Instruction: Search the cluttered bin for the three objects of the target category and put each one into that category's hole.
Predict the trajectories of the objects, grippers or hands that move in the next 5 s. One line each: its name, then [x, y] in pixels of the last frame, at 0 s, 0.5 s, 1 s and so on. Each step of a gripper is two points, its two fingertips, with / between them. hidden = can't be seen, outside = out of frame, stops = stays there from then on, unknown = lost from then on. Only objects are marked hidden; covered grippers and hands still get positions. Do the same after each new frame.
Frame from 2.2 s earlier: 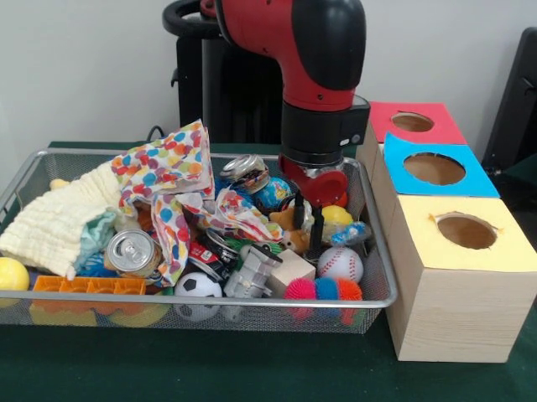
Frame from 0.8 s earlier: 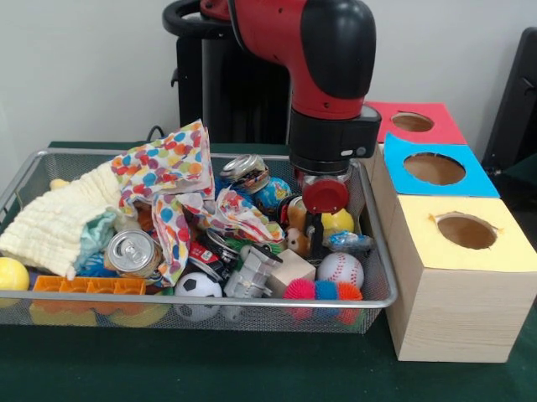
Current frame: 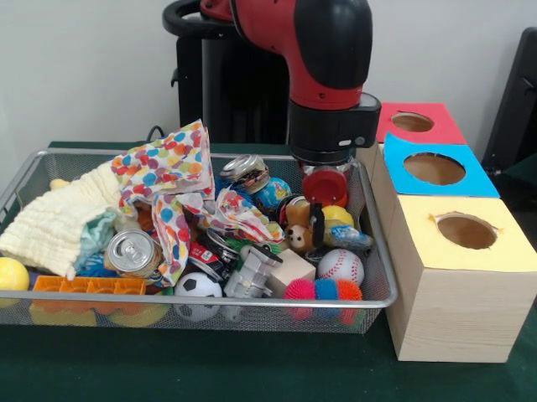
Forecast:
crushed clear plastic bottle: [344, 237] [344, 234] [345, 234] [345, 232] [348, 220] [356, 188] [350, 155] [328, 133] [358, 115] [404, 104] [421, 106]
gripper: [316, 238]/[312, 222] [309, 220]/[308, 219] [309, 219]/[308, 218] [309, 218]/[309, 217] [315, 203]/[315, 202] [324, 171]/[323, 170] [316, 140]/[315, 139] [289, 115]/[288, 115] [312, 99]/[311, 99] [362, 89]/[361, 88] [380, 92]/[378, 92]

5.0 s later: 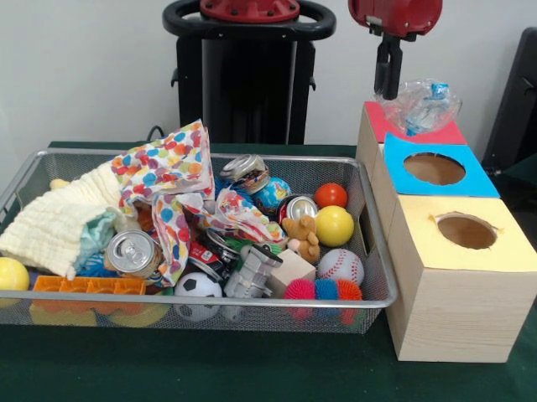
crushed clear plastic bottle: [421, 106] [417, 124] [415, 136] [421, 137] [429, 147] [431, 171] [432, 175] [426, 167] [417, 155] [414, 151] [421, 152]
gripper: [380, 91]/[378, 91] [375, 109]/[373, 108] [371, 121]/[370, 120] [378, 122]/[376, 121] [384, 130]/[383, 129] [385, 156]/[384, 155] [387, 162]/[386, 161] [383, 154]/[382, 153] [374, 139]/[373, 138] [371, 138]/[370, 137] [373, 142]/[373, 141]

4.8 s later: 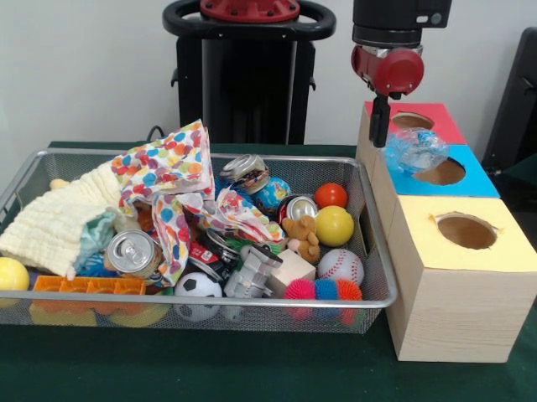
crushed clear plastic bottle: [415, 151] [429, 155] [441, 162] [439, 161] [431, 160] stops
gripper: [373, 140]/[372, 139] [386, 145]/[385, 145] [402, 153]/[402, 153] [406, 161]/[392, 150] [399, 162]/[385, 151] [398, 142]/[383, 130] [419, 85]/[402, 73] [439, 76]/[428, 70] [432, 77]/[432, 77] [434, 91]/[434, 91] [424, 121]/[424, 121]

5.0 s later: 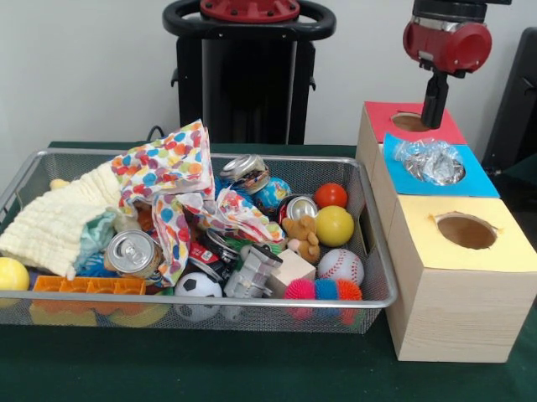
gripper: [424, 121]/[424, 121] [423, 128]/[423, 128] [428, 133]/[428, 133] [434, 148]/[434, 148] [423, 154]/[423, 154] [422, 151]/[422, 151] [432, 108]/[432, 108] [392, 94]/[392, 94] [309, 96]/[309, 96] [259, 70]/[259, 70] [281, 10]/[281, 10]

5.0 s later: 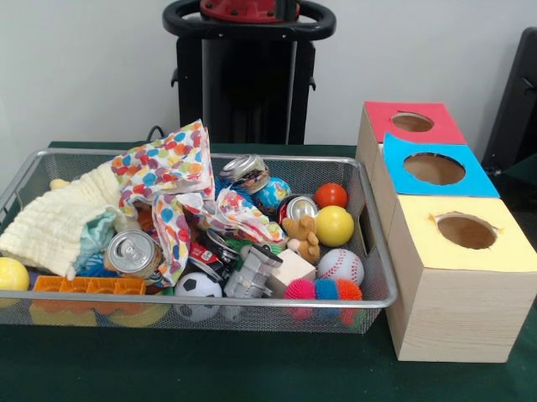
gripper: [281, 10]/[281, 10] [297, 19]/[297, 19] [258, 71]/[258, 71] [239, 106]/[239, 106] [241, 140]/[241, 140] [182, 138]/[182, 138] [103, 147]/[103, 147] [77, 188]/[77, 188] [78, 222]/[78, 222] [55, 225]/[55, 225] [43, 228]/[43, 228]

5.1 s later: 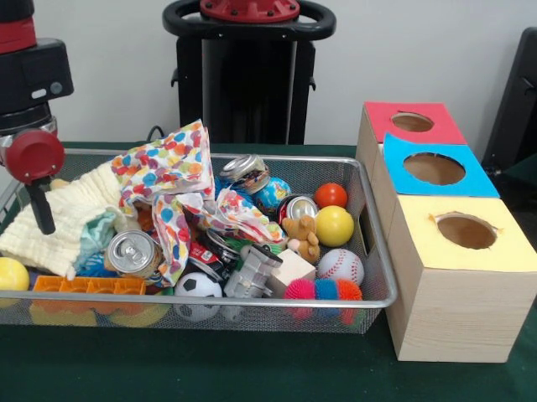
cream knitted cloth: [65, 218] [65, 218] [63, 219] [60, 218] [76, 208] [113, 194] [146, 183] [183, 171] [197, 169] [198, 169] [194, 167]
light teal cloth: [95, 237] [95, 237] [91, 240] [84, 245] [90, 240] [112, 229] [138, 215] [189, 198] [201, 196] stops
folded polka-dot paper: [166, 168] [166, 168] [166, 168] [166, 168] [172, 161] [186, 145] [216, 138] [251, 133] [265, 135] stops
crumpled polka-dot paper: [235, 215] [235, 215] [235, 215] [235, 215] [236, 215] [239, 214] [249, 214] [264, 216] [269, 217] stops
crushed silver can: [245, 174] [245, 174] [245, 174] [245, 174] [246, 174] [249, 174] [259, 171] hidden hidden hidden hidden
gripper: [45, 231]/[45, 231] [55, 248]/[55, 248] [46, 262]/[46, 262] [26, 262]/[26, 262] [54, 230]/[54, 230] [108, 220]/[108, 220] [150, 205]/[150, 205] [189, 189]/[189, 189] [204, 186]/[204, 186] [203, 186]/[203, 186] [195, 179]/[195, 179]

